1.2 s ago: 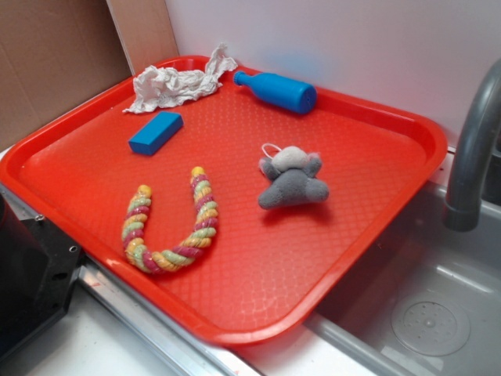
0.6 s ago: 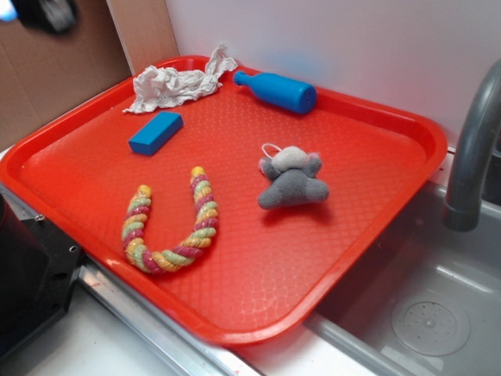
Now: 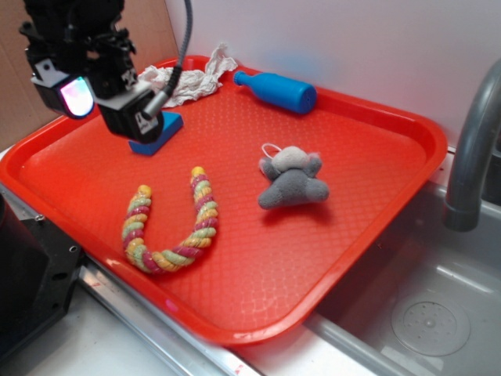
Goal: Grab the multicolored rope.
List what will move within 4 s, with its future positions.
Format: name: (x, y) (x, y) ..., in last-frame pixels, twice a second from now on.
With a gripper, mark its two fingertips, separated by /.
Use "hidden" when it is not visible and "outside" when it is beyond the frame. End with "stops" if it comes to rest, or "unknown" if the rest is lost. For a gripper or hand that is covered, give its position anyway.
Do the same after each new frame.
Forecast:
multicolored rope: (172, 227) (172, 227) (173, 228) (173, 229) (174, 230) (181, 231) (188, 233) (178, 213) (137, 136)
robot's right gripper: (98, 129)/(147, 145) (126, 151)/(174, 171) (198, 190)/(245, 212) (210, 226)/(257, 254) (186, 226)/(233, 259) (203, 249)/(248, 282) (211, 275)/(246, 301) (198, 267)/(217, 283) (166, 147)/(186, 160)

